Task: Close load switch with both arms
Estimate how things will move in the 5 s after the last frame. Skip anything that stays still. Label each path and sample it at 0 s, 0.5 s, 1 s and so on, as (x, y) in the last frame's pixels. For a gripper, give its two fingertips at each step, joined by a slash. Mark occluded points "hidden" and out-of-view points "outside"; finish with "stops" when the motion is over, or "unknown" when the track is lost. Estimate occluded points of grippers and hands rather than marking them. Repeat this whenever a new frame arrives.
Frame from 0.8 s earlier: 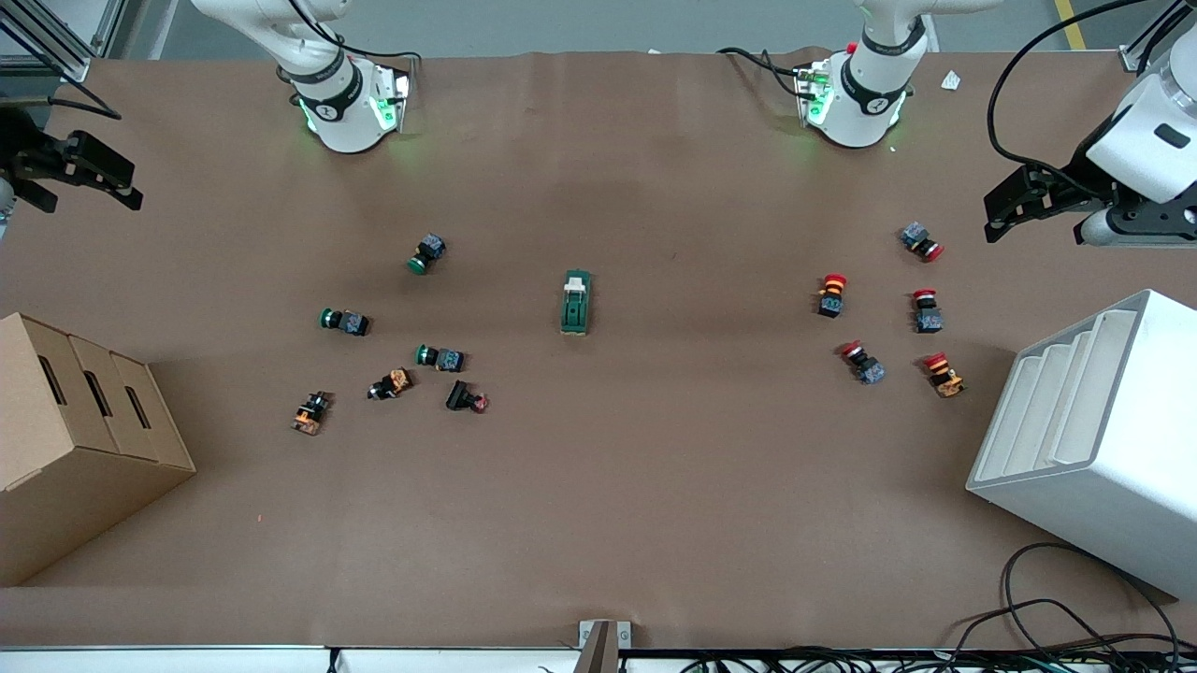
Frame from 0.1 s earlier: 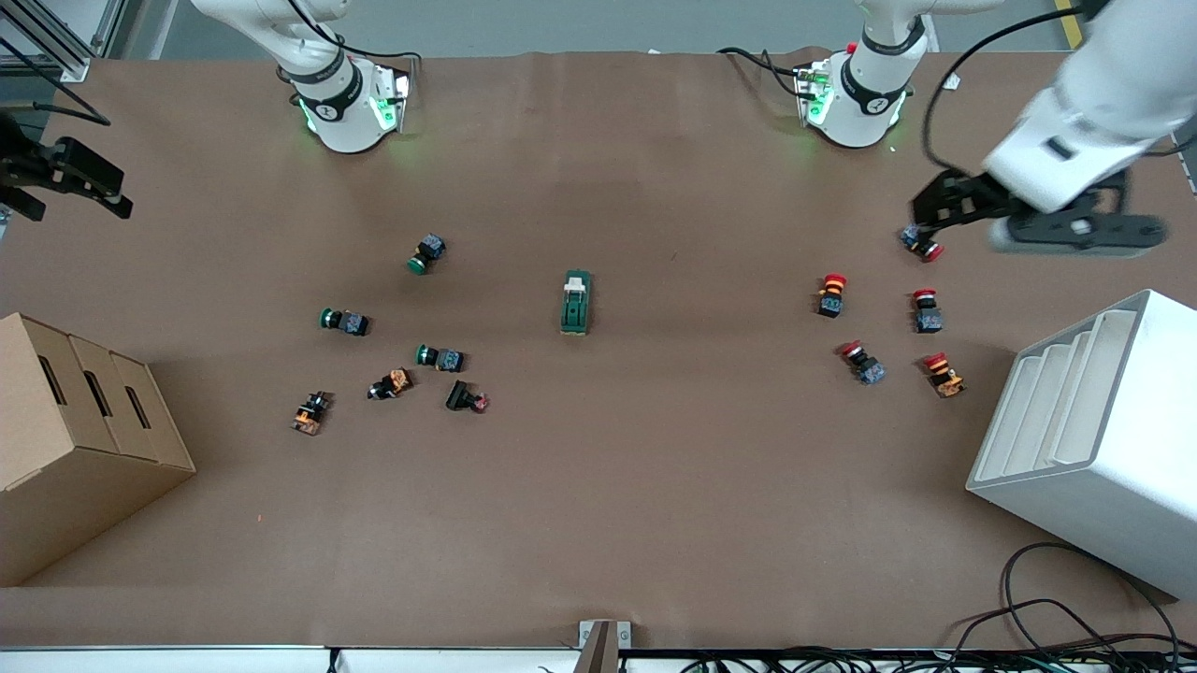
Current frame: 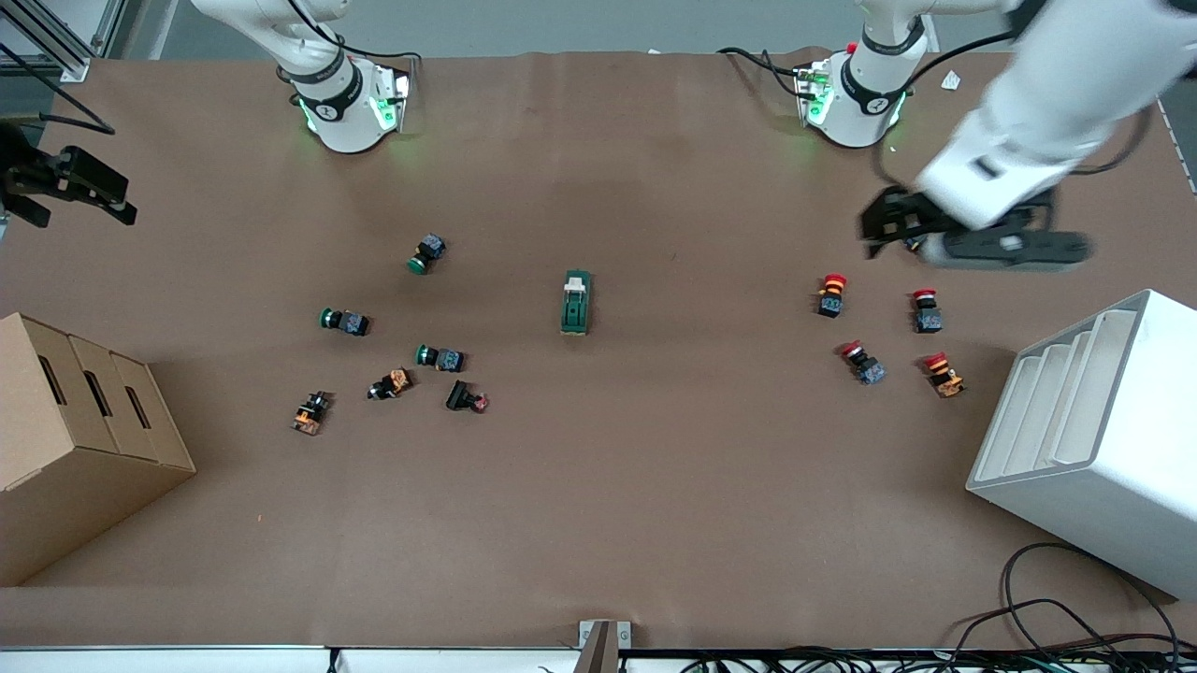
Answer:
robot's left gripper: (874, 253)/(951, 256) (680, 273)/(744, 263) (570, 273)/(622, 253) (543, 260)/(589, 248) (552, 269)/(597, 266) (555, 279)/(600, 280) stops
robot's right gripper: (50, 220)/(131, 218) (65, 232)/(142, 231) (116, 261)/(185, 270) (270, 257)/(319, 290) (403, 265)/(441, 300) (485, 271)/(517, 303) (541, 283)/(569, 312) (562, 277)/(588, 305) (570, 279)/(595, 307) (573, 280)/(597, 309) (574, 311)/(595, 342)

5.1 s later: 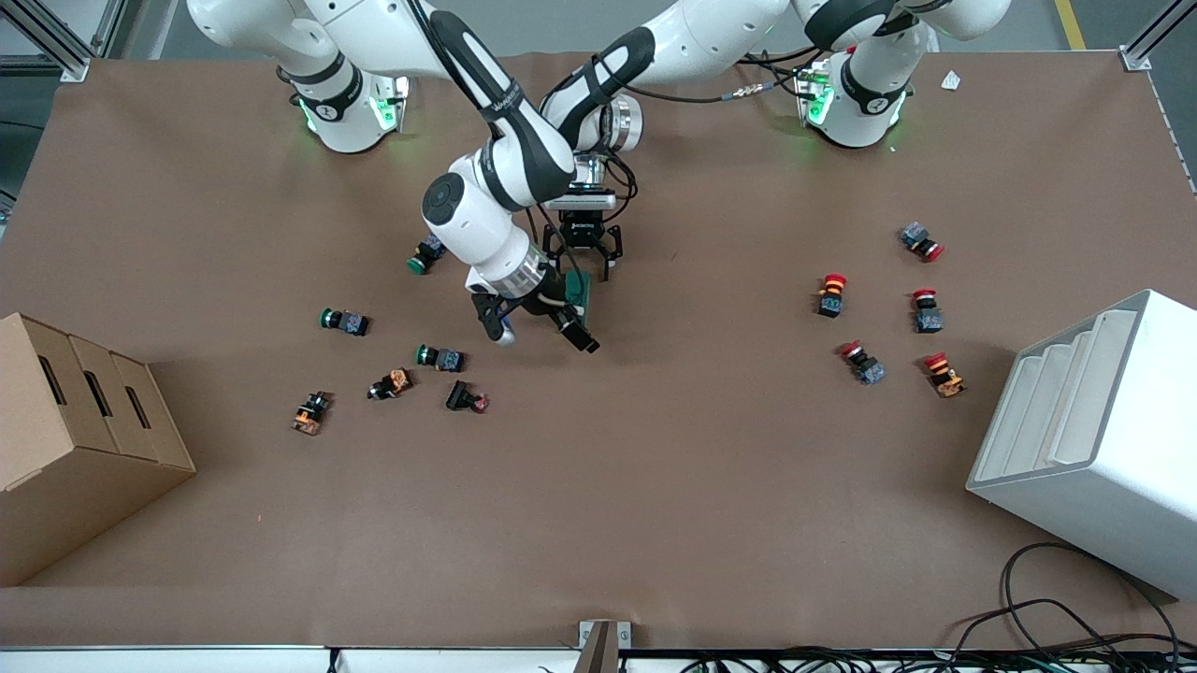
robot's left gripper: (560, 280)/(604, 280) (560, 280)/(605, 280) (560, 280)/(605, 280) (560, 280)/(605, 280) (560, 280)/(605, 280) (560, 280)/(605, 280) (560, 280)/(605, 280) (560, 282)/(605, 280) (550, 262)/(600, 251) (634, 299)/(695, 280) (808, 330)/(884, 316)
robot's right gripper: (573, 316)/(593, 348) (575, 323)/(596, 355) (577, 333)/(598, 364) (575, 344)/(596, 375) (537, 369)/(560, 400) (382, 393)/(420, 418) (158, 351)/(218, 356) (45, 314)/(115, 319) (26, 289)/(95, 296) (27, 274)/(96, 280) (10, 263)/(80, 271)

